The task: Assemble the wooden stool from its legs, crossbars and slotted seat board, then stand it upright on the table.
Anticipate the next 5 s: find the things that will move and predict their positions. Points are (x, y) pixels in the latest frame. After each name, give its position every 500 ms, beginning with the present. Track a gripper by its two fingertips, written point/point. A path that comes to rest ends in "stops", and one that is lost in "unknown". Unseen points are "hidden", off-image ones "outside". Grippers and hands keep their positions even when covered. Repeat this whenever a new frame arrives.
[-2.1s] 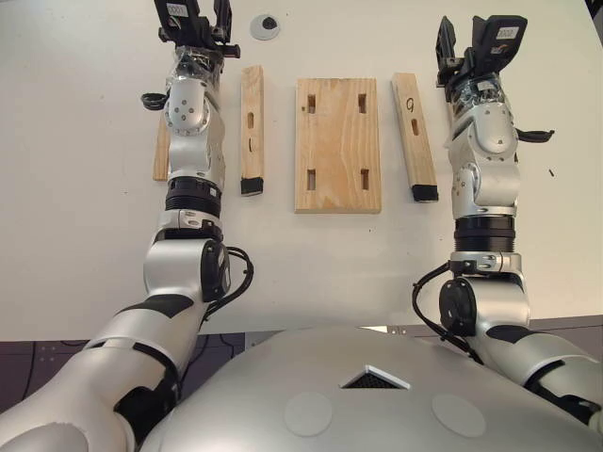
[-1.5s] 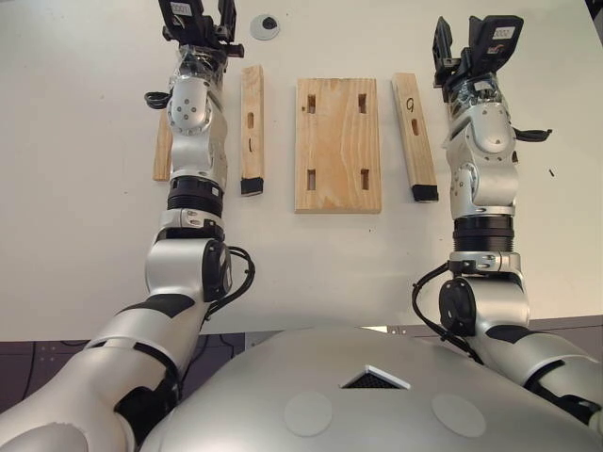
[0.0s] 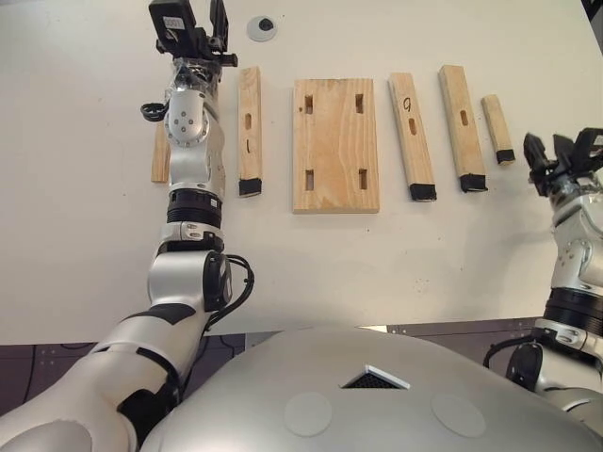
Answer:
wooden leg marked 1: (252, 130) (252, 130) (252, 130) (252, 130) (252, 130) (252, 130) (252, 130) (251, 130) (246, 132) (245, 134) (266, 130)
wooden crossbar with black tape: (498, 129) (498, 129) (493, 110) (453, 28) (362, 31) (336, 42) (240, 51) (214, 76) (218, 90) (226, 96) (251, 92)
left gripper: (186, 0)/(217, 0) (187, 0)/(218, 0) (214, 5)/(244, 2) (327, 17)/(347, 8) (349, 10)/(367, 2) (312, 9)/(325, 1) (220, 20)/(233, 13) (194, 50)/(204, 45) (199, 66)/(210, 61) (212, 73)/(225, 69) (235, 79)/(255, 78)
right gripper: (528, 134)/(556, 135) (497, 157)/(521, 156) (490, 135)/(511, 131) (453, 65)/(478, 52) (370, 73)/(393, 54) (367, 86)/(391, 67) (377, 106)/(406, 84) (387, 118)/(414, 98) (384, 125)/(410, 104) (382, 128)/(408, 108) (382, 134)/(407, 114)

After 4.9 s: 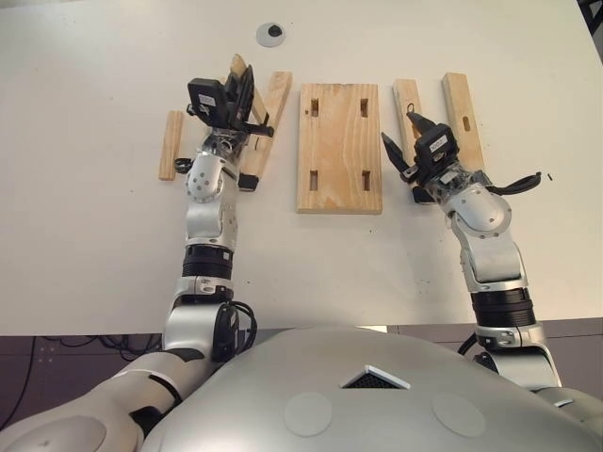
slotted wooden seat board: (337, 145) (337, 145) (337, 145) (337, 145) (337, 145) (337, 145) (337, 145) (337, 145) (337, 145) (337, 145) (320, 126)
wooden leg marked 1: (266, 130) (268, 129) (269, 129) (254, 70) (288, 11) (376, 17) (391, 24) (399, 36) (413, 82) (429, 84) (434, 106)
wooden crossbar with black tape: (251, 91) (255, 92) (255, 92) (241, 39) hidden hidden (366, 2) (373, 3) (351, 72) (370, 67) (375, 74)
left gripper: (235, 69)/(251, 65) (239, 122)/(273, 129) (238, 148)/(272, 157) (223, 107)/(255, 113) (254, 42)/(286, 41) (318, 70)/(337, 60) (319, 86)/(338, 78) (301, 93)/(319, 86) (267, 77)/(283, 72) (269, 74)/(285, 69) (272, 77)/(287, 72)
right gripper: (382, 133)/(407, 113) (382, 137)/(406, 118) (382, 142)/(406, 123) (398, 121)/(426, 102) (410, 64)/(432, 58) (399, 0)/(385, 19) (407, 0)/(386, 13) (407, 0)/(394, 19) (383, 92)/(395, 78) (402, 89)/(413, 75) (402, 125)/(419, 98)

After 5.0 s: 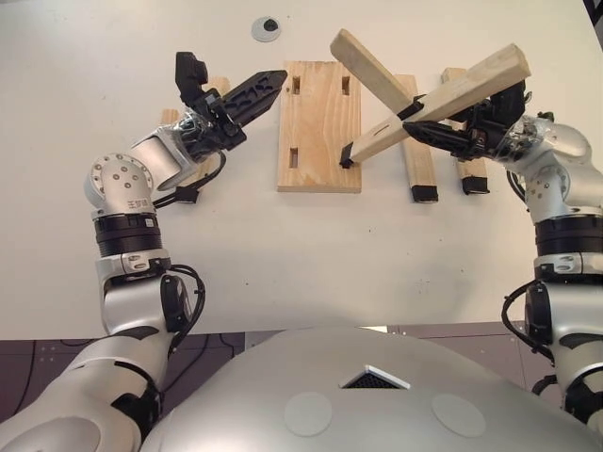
slotted wooden seat board: (320, 126) (326, 126) (333, 125) stops
wooden leg marked 1: (434, 106) (430, 102) (425, 97) stops
wooden leg marked 9: (415, 137) (416, 137) (417, 137) (420, 139) (423, 141) (427, 144) hidden (449, 9) (446, 11) (367, 8) (277, 59)
wooden crossbar with black tape: (375, 74) (365, 89) (354, 104) (348, 113) stops
left gripper: (272, 77)/(287, 72) (239, 69)/(247, 56) (206, 61)/(207, 40) (189, 52)/(187, 27) (198, 41)/(198, 15) (206, 30)/(208, 4) outside outside outside outside (266, 33)/(281, 30)
right gripper: (402, 125)/(419, 98) (399, 150)/(410, 124) (395, 174)/(400, 150) (396, 184)/(403, 163) (405, 174)/(424, 157) (414, 164)/(445, 151) outside (438, 0)/(462, 0) (434, 0)/(458, 0) outside outside

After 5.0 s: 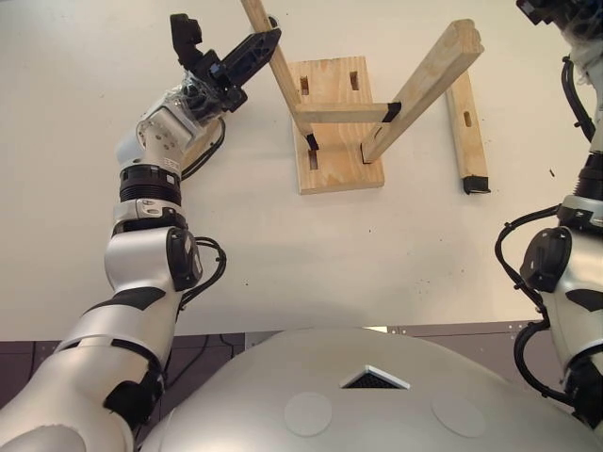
slotted wooden seat board: (336, 125) (336, 125) (341, 123) (350, 120) (352, 119) (352, 120) (356, 116) (359, 113) (352, 126) (342, 142) (333, 158)
wooden leg marked 1: (422, 94) (422, 94) (429, 92) (442, 86) (446, 85) (446, 87) (450, 89) (451, 89) (417, 113) (376, 142) (334, 171)
wooden leg marked 9: (277, 59) (274, 68) (267, 85) (268, 96) (291, 81) (301, 76) (319, 68) (320, 76) (298, 81) (270, 85) (243, 89)
wooden crossbar with black tape: (348, 113) (349, 115) (356, 111) (369, 104) (371, 103) (372, 104) (378, 102) (379, 104) (354, 116) (322, 130) (291, 144)
left gripper: (266, 33)/(281, 30) (264, 53)/(284, 52) (263, 71)/(284, 89) (276, 89)/(290, 118) (294, 77)/(312, 110) (302, 76)/(320, 113) (319, 72)/(330, 113) (321, 75)/(330, 115) (306, 82)/(315, 123) (289, 89)/(297, 131) (272, 96)/(279, 140)
right gripper: outside outside outside (451, 0)/(479, 0) (440, 5)/(466, 1) (433, 19)/(459, 4) (429, 44)/(456, 27) (412, 68)/(442, 56) (385, 113)/(411, 97) (357, 163)/(377, 141) (329, 214)/(342, 184)

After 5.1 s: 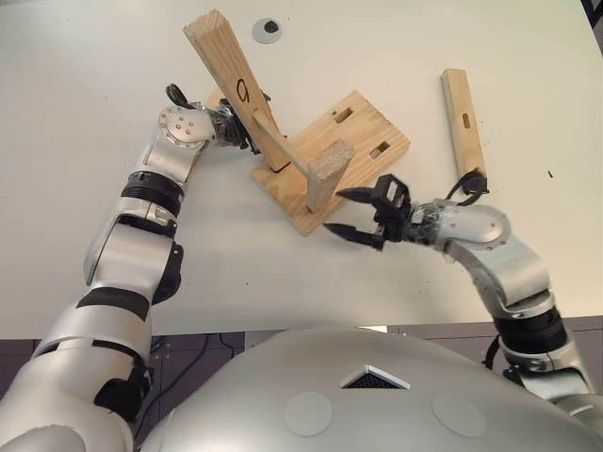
slotted wooden seat board: (331, 161) (329, 160) (326, 159) (336, 158) (348, 162) stops
wooden leg marked 1: (326, 177) (305, 171) (269, 161) (258, 84) (297, 54) stops
wooden leg marked 9: (237, 89) (240, 78) (245, 58) (334, 36) (398, 46) stops
wooden crossbar with black tape: (285, 147) (276, 134) (262, 113) (303, 68) (349, 55) stops
plain wooden crossbar: hidden (163, 143) (163, 143) (163, 143) (163, 143) (163, 144) (162, 136) (158, 100) hidden hidden hidden
left gripper: (269, 97)/(275, 141) (247, 112)/(260, 150) (254, 162)/(253, 203) (237, 85)/(241, 129) (199, 35)/(226, 82) (144, 107)/(174, 131) (150, 135)/(170, 147) (144, 112)/(163, 120) outside (316, 0)/(334, 0) (306, 0)/(353, 0)
right gripper: (323, 224)/(335, 193) (396, 154)/(414, 122) (397, 153)/(407, 124) (414, 160)/(432, 131) (447, 115)/(476, 87) (456, 129)/(487, 107) (462, 117)/(493, 96) (492, 62)/(529, 46) outside outside outside

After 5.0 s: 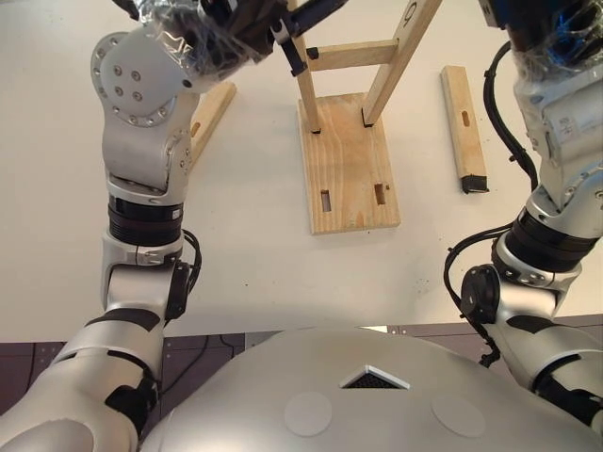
unmarked wooden leg: (464, 129) (464, 129) (464, 129) (462, 129) (451, 129) (449, 129) (449, 129) (449, 130) (458, 127) stops
plain wooden crossbar: hidden (517, 20) (512, 86) (503, 89) (490, 89) (486, 79) (487, 86) (487, 97) (489, 91) (487, 94) (484, 93)
left gripper: (306, 0)/(353, 0) (273, 0)/(327, 0) (256, 0)/(308, 0) (264, 0)/(316, 0) (265, 0)/(317, 0) (266, 0)/(318, 0) (267, 0)/(319, 0) (269, 0)/(320, 0) (266, 0)/(318, 0) stops
right gripper: outside outside (527, 58)/(545, 63) (517, 62)/(535, 67) (502, 62)/(519, 66) (498, 52)/(515, 56) (499, 61)/(515, 67) (500, 76)/(514, 83) (496, 68)/(514, 72) (487, 93)/(506, 96) (474, 119)/(494, 120)

